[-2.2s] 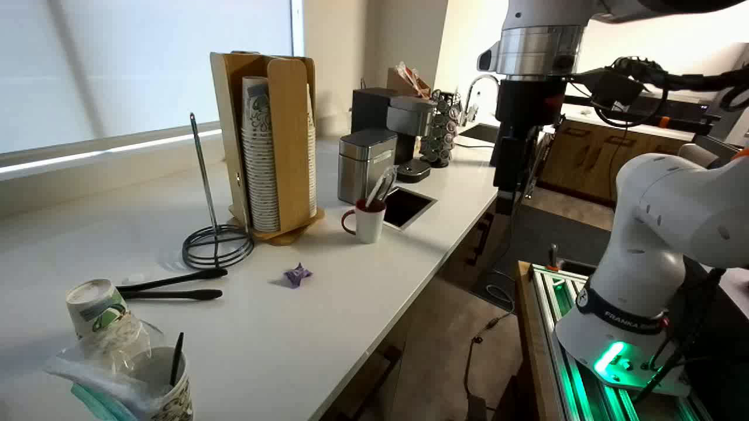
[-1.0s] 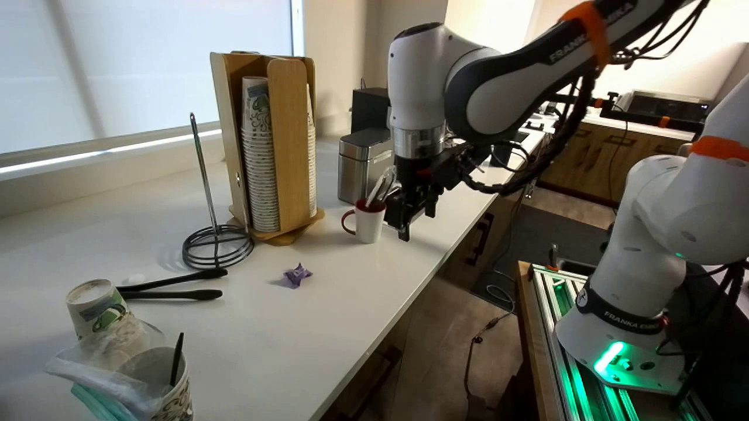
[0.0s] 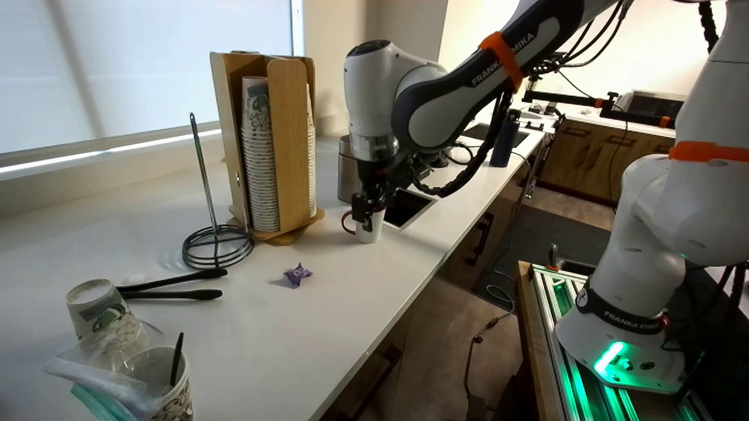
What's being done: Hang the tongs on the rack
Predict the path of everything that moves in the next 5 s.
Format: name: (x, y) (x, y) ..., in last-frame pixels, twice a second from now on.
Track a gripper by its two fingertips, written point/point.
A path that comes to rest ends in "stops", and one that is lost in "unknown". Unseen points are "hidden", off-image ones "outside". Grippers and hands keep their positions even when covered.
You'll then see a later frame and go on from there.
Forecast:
gripper: (388, 207)/(369, 229) (327, 211)/(310, 228) (266, 217)/(255, 238) (263, 217)/(252, 238) (235, 235)/(231, 260) (205, 252)/(201, 280) (204, 254)/(195, 283) (191, 276)/(170, 310) (191, 274)/(167, 307) (191, 273)/(166, 306) (196, 277)/(171, 307)

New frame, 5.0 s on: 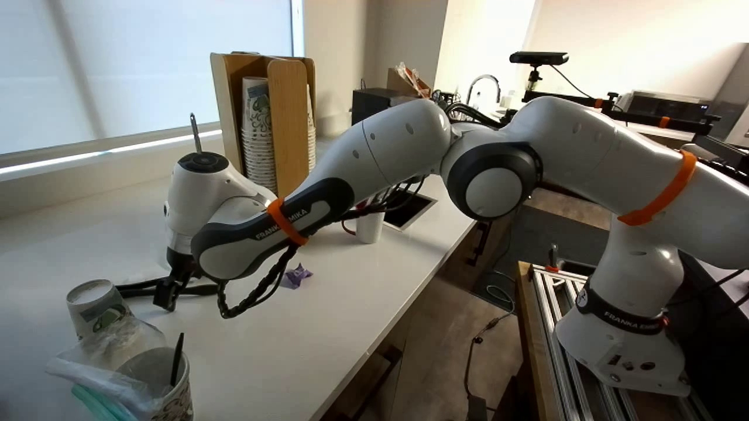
black tongs: (174, 285) (173, 284) (171, 284) (146, 264) (109, 226) (103, 182) (124, 139) (145, 133) (167, 128) (182, 124) (187, 126)
gripper: (196, 277)/(171, 307) (180, 276)/(158, 303) (172, 292)/(164, 302) (149, 275)/(146, 277) (114, 240)/(111, 243) (103, 187)/(99, 189) (123, 151)/(119, 152) (124, 142)/(119, 143) (140, 138)/(136, 139) (181, 136)/(177, 137) (180, 135)/(176, 136)

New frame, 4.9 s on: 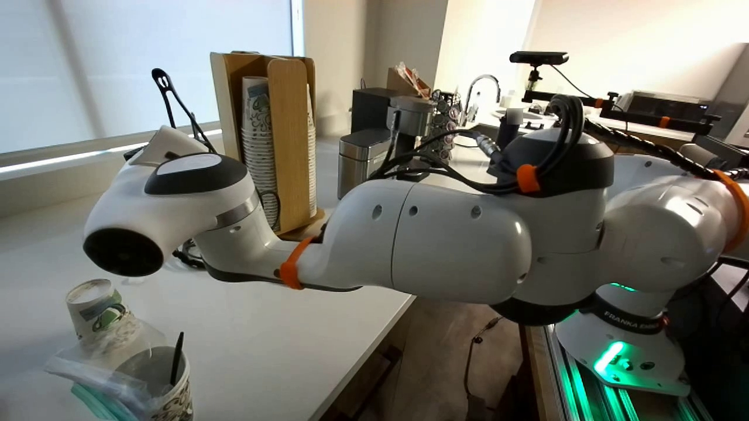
black tongs: (185, 125) (198, 131) (209, 144) (211, 148) (213, 149) (215, 154) (211, 157) (209, 162) stops
gripper: (179, 136)/(174, 136) (188, 140)/(183, 140) (197, 153)/(193, 153) (201, 153)/(198, 153) (205, 154)/(201, 155) (205, 160)/(201, 160) (201, 161)/(197, 162) (200, 165)/(196, 166) stops

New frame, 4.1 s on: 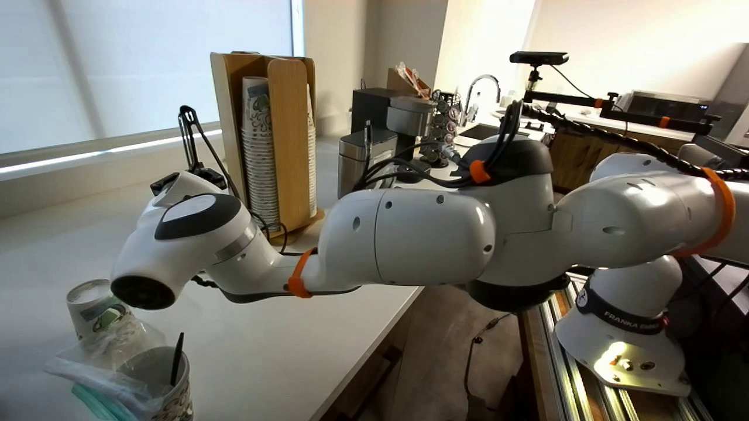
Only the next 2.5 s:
gripper: (198, 164)/(195, 164) (197, 166)/(193, 167) (197, 169)/(193, 169) (197, 170)/(192, 171) (208, 172)/(177, 176) (210, 181)/(168, 194)

